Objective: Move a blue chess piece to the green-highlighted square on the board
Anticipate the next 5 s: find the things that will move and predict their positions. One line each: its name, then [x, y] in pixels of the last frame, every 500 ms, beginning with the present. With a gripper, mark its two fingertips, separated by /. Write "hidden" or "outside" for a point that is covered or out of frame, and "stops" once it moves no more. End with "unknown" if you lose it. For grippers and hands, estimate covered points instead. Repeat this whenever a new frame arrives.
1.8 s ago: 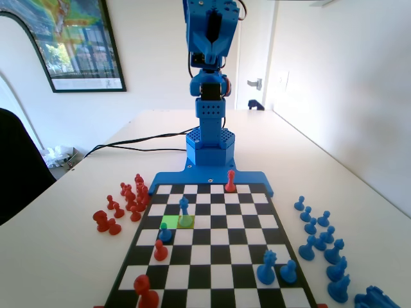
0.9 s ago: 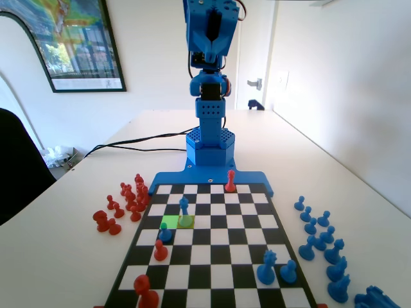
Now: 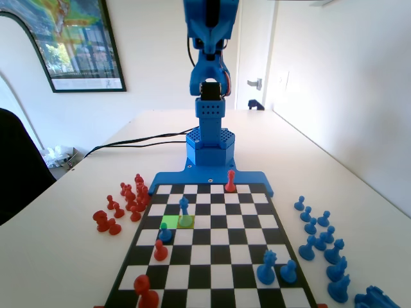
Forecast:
gripper: [200, 82]/[200, 82] [177, 133]/[177, 133] [165, 170]/[166, 171] [180, 194]/[188, 195] [181, 198]/[190, 200] [177, 209]/[186, 211] [178, 215]/[188, 216] [182, 219]/[192, 220] stops

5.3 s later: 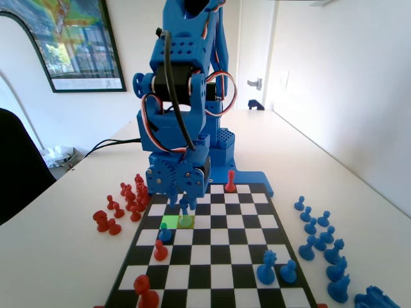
blue chess king: [185, 212] [184, 212] [184, 203] [171, 203] [168, 209] stops
gripper: [180, 220]/[188, 221] [179, 224]/[182, 224] [179, 207]/[183, 208] [166, 208]/[170, 209] [165, 214]/[168, 215] [158, 221]/[163, 222] [161, 225]/[177, 228] [170, 202]/[184, 204] [166, 163]/[166, 163] [194, 109]/[194, 109] [208, 94]/[208, 94]

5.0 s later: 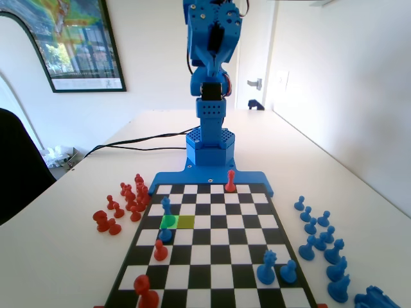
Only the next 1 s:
gripper: [208, 94]/[208, 94] [207, 80]/[212, 81] [207, 81]/[214, 81]

